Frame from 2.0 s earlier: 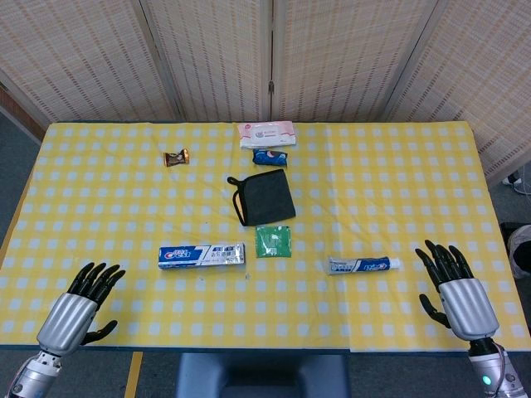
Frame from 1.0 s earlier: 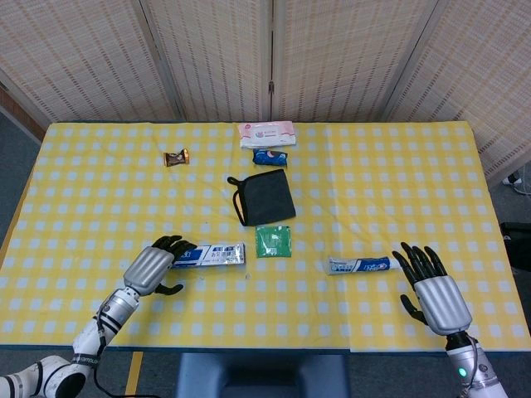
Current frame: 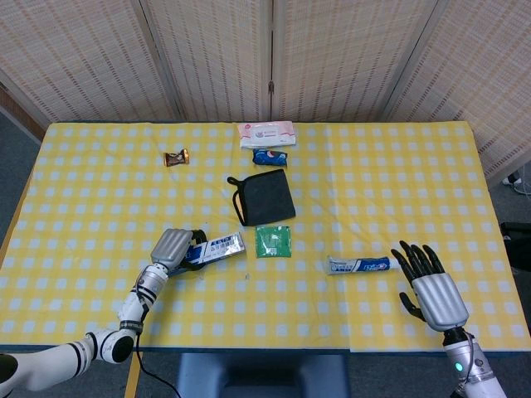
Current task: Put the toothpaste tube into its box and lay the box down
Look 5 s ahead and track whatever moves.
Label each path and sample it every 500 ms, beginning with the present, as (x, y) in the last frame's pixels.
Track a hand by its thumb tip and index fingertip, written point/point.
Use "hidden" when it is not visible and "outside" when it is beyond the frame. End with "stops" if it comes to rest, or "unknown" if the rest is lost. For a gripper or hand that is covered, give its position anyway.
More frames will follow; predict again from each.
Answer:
blue and silver toothpaste box: (204, 254) (207, 260) (206, 277) (201, 275) (199, 272) (195, 271) (194, 272) (202, 278) (225, 280) (233, 281) (237, 282)
blue toothpaste tube with white cap: (363, 265) (363, 265) (363, 265) (363, 265) (361, 264) (353, 261) (335, 249) (325, 236) (324, 236) (319, 232) (312, 228)
left robot hand: (203, 265)/(205, 241) (206, 272)/(207, 247) (201, 293)/(202, 266) (195, 290)/(197, 264) (195, 287)/(196, 261) (191, 285)/(191, 259) (191, 286)/(190, 260) (200, 292)/(199, 264) (222, 294)/(219, 265) (230, 296)/(226, 266) (234, 297)/(230, 266)
right robot hand: (401, 294)/(392, 250) (381, 294)/(366, 253) (357, 286)/(339, 255) (354, 278)/(341, 251) (350, 277)/(339, 254) (340, 269)/(333, 248) (331, 257)/(328, 234) (331, 235)/(329, 219) (338, 232)/(330, 220) (336, 227)/(327, 216) (329, 220)/(320, 210)

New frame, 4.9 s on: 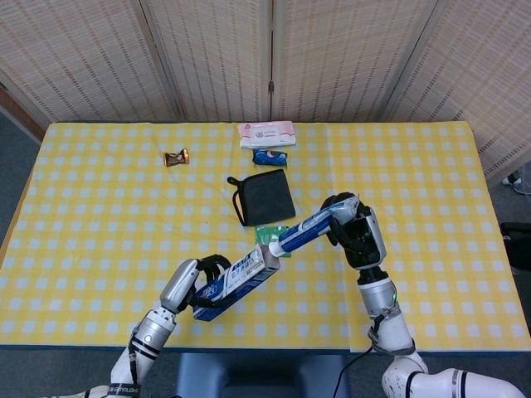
blue and silver toothpaste box: (236, 283) (241, 278) (245, 278) (249, 280) (249, 280) (247, 278) (232, 262) (227, 262) (227, 264) (223, 264) (228, 266)
blue toothpaste tube with white cap: (314, 226) (303, 233) (289, 241) (275, 251) (265, 261) (263, 259) (243, 233) (236, 234) (234, 240) (227, 240) (232, 249)
left robot hand: (233, 298)/(230, 267) (238, 292)/(233, 263) (242, 292)/(237, 263) (247, 296)/(242, 265) (249, 295)/(244, 265) (246, 292)/(240, 262) (231, 280)/(221, 245) (227, 280)/(215, 243) (227, 284)/(213, 244) (226, 281)/(206, 244) (228, 285)/(213, 245)
right robot hand: (331, 219)/(322, 209) (320, 226)/(310, 215) (307, 232)/(297, 221) (289, 242)/(281, 229) (275, 253)/(265, 235) (284, 253)/(282, 243) (302, 250)/(286, 232) (317, 244)/(299, 224) (329, 240)/(309, 220) stops

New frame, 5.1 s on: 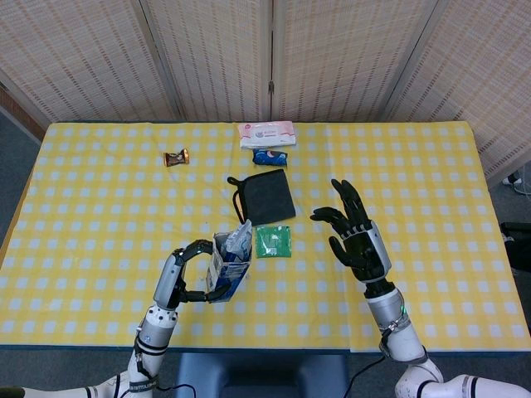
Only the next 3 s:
blue and silver toothpaste box: (229, 267) (231, 269) (231, 270) (229, 289) (215, 287) (200, 277) (200, 277)
blue toothpaste tube with white cap: (233, 250) (236, 256) (234, 269) hidden hidden hidden hidden
left robot hand: (229, 285)/(214, 245) (231, 287)/(217, 248) (232, 289)/(218, 248) (230, 304)/(227, 276) (210, 299)/(217, 274) (199, 293)/(215, 251) (144, 308)/(151, 257)
right robot hand: (330, 238)/(311, 217) (331, 237)/(311, 216) (333, 237)/(313, 216) (325, 256)/(316, 224) (347, 279)/(340, 231) (357, 283)/(345, 238) (391, 289)/(381, 244)

